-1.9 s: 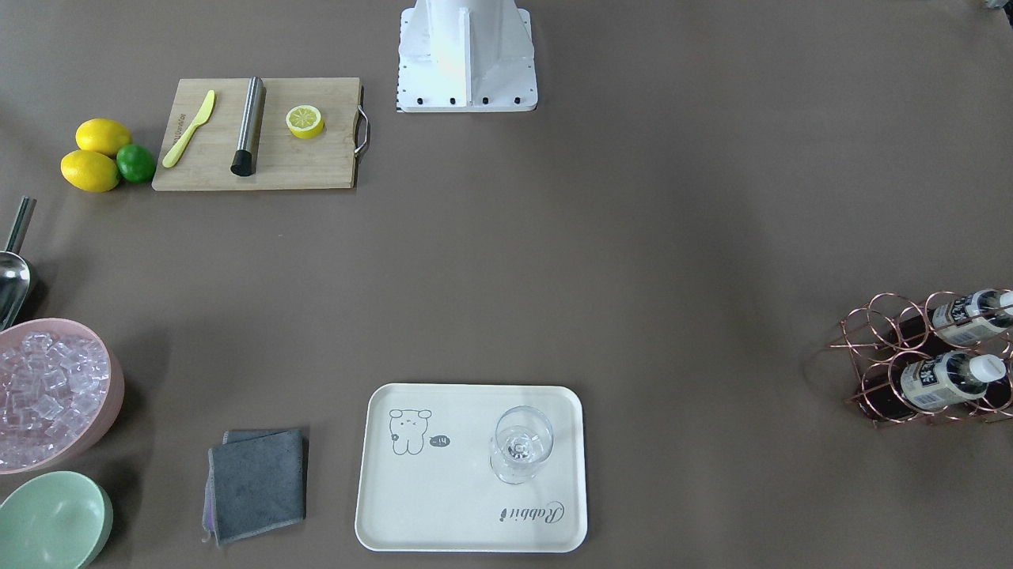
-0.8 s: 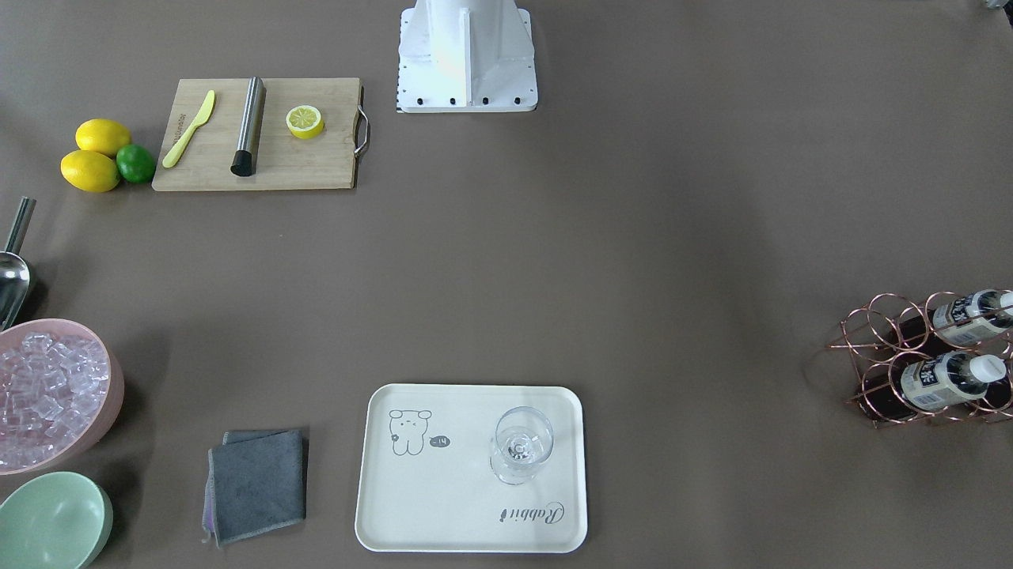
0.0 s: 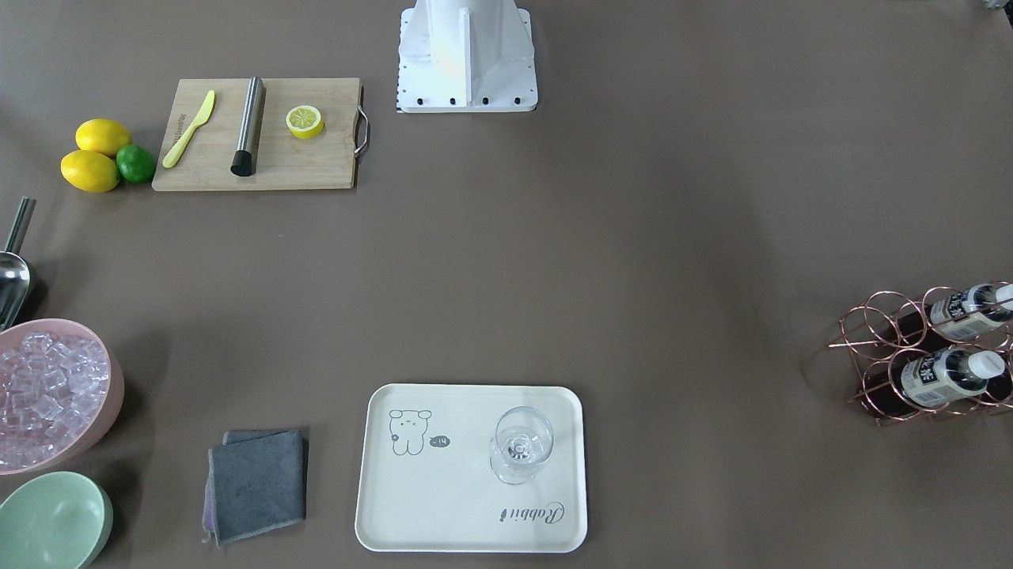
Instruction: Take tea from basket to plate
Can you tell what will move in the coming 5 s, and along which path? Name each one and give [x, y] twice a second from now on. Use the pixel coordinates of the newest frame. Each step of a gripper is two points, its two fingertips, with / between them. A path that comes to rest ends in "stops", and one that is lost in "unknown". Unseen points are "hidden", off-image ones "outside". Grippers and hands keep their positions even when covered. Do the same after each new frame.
tea bottle with white cap: [931, 381] [910, 357] [838, 334] [692, 312] [590, 283] [522, 263] [481, 254] [439, 245] stops
copper wire basket: [940, 351] [923, 326] [861, 304] [734, 285] [639, 256] [574, 236] [534, 228] [494, 219] stops
tea bottle with white cap: [959, 316] [944, 287] [882, 263] [752, 244] [652, 220] [583, 203] [540, 196] [496, 188] stops
tea bottle with white cap: [1008, 384] [1004, 354] [950, 330] [821, 314] [718, 287] [646, 266] [602, 254] [558, 242] stops
robot's left gripper: outside outside outside [870, 219]/[859, 202] [657, 181]/[651, 166] [553, 160]/[549, 146] [506, 153]/[502, 139] [500, 156]/[497, 143] [507, 162]/[503, 149] stops
robot's right gripper: outside outside outside [13, 220]/outside [93, 201]/[18, 247] [166, 184]/[93, 239] [317, 195]/[253, 245] [384, 205]/[325, 250] [425, 201]/[368, 244] [452, 198]/[396, 237] [459, 202]/[406, 238]

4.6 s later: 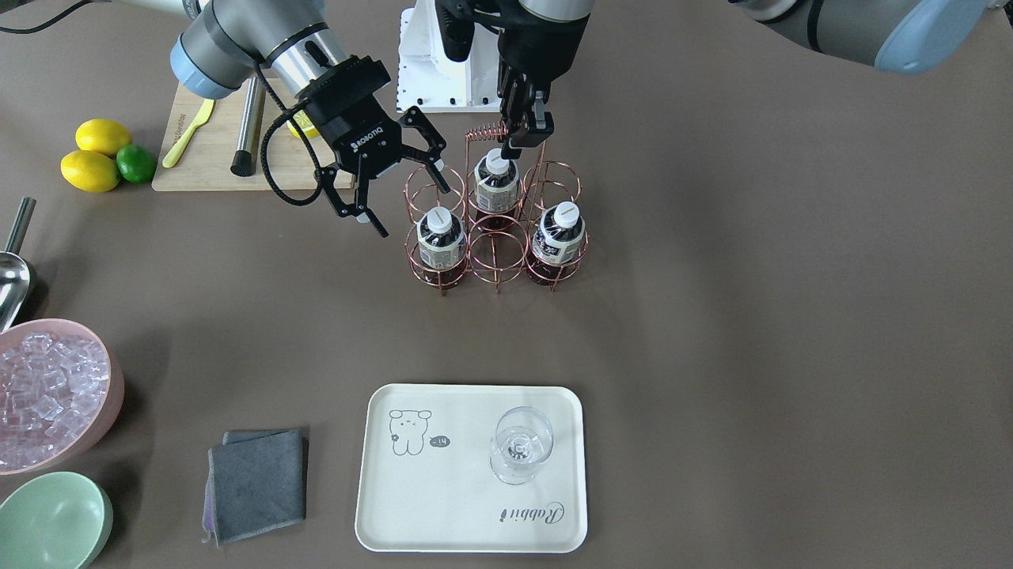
tea bottle with white cap: [442, 247] [442, 247] [442, 247] [438, 246] [434, 245] [431, 243] [416, 245] [358, 288] [343, 366] [365, 466] [386, 456]
copper wire basket: [495, 221] [495, 221] [495, 221] [494, 224] [492, 226] [491, 229] [494, 226] [494, 227] [504, 233] [522, 242] [648, 281]
tea bottle with white cap: [495, 190] [495, 190] [495, 190] [493, 192] [490, 194] [488, 196] [493, 192] [493, 193] [506, 200] [530, 208] [660, 246]
tea bottle with white cap: [557, 240] [557, 240] [557, 240] [557, 239] [556, 238] [556, 237] [558, 240] [559, 241] [573, 250] [598, 265] [734, 308]
robot's left gripper: [507, 163]/[504, 150] [508, 163]/[504, 150] [508, 163]/[504, 150] [509, 163]/[505, 149] [509, 162]/[505, 149] [509, 161]/[505, 148] [509, 161]/[506, 148] [509, 161]/[506, 147] [519, 159]/[515, 145] [596, 184]/[590, 170] [765, 223]/[756, 207]
robot's right gripper: [456, 198]/[400, 237] [459, 203]/[408, 238] [458, 217]/[431, 235] [459, 223]/[439, 236] [454, 211]/[433, 225] [448, 207]/[424, 224] [420, 212]/[391, 231] [321, 289]/[287, 307] [293, 389]/[261, 408] [379, 451]/[349, 469] [416, 436]/[389, 452]

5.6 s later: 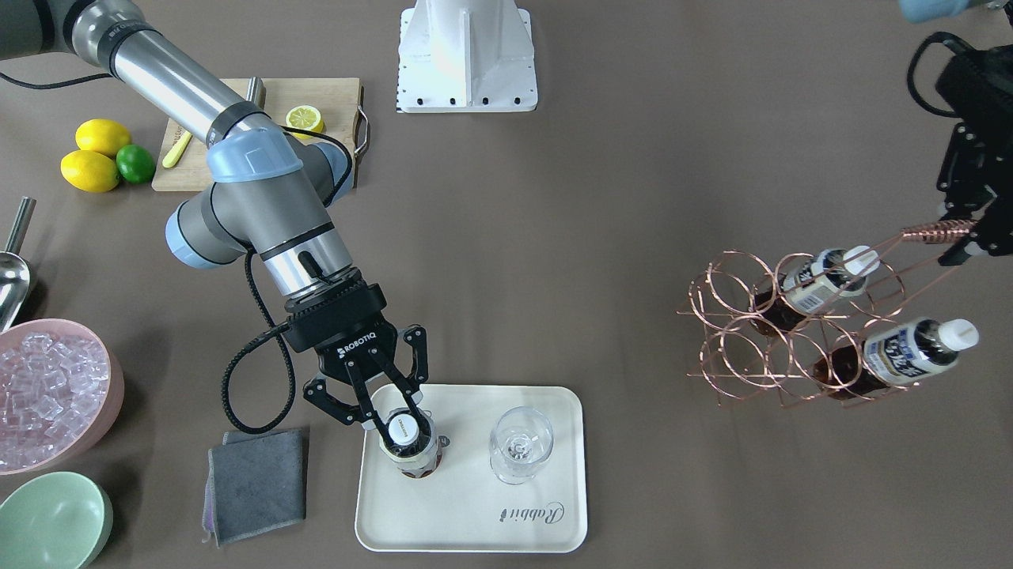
copper wire basket: [795, 326] [893, 326] [927, 358] [942, 378] [951, 388] [949, 380] [948, 377] [947, 377] [947, 376] [941, 378] [935, 379]
tea bottle with white cap: [812, 289] [909, 292] [941, 320] [958, 340] [968, 351] [966, 345] [965, 343] [964, 342] [963, 342] [958, 338] [953, 335]
tea bottle with white cap: [893, 357] [973, 359] [996, 390] [1002, 409] [1005, 420] [1003, 412] stops
robot's left gripper: [964, 265]/[952, 247] outside outside outside outside outside outside outside outside outside outside
robot's right gripper: [421, 429]/[395, 444] [425, 421]/[387, 444] [431, 404]/[360, 446] [355, 323]/[267, 358] [236, 293]/[151, 304] [56, 234]/outside outside outside outside outside outside

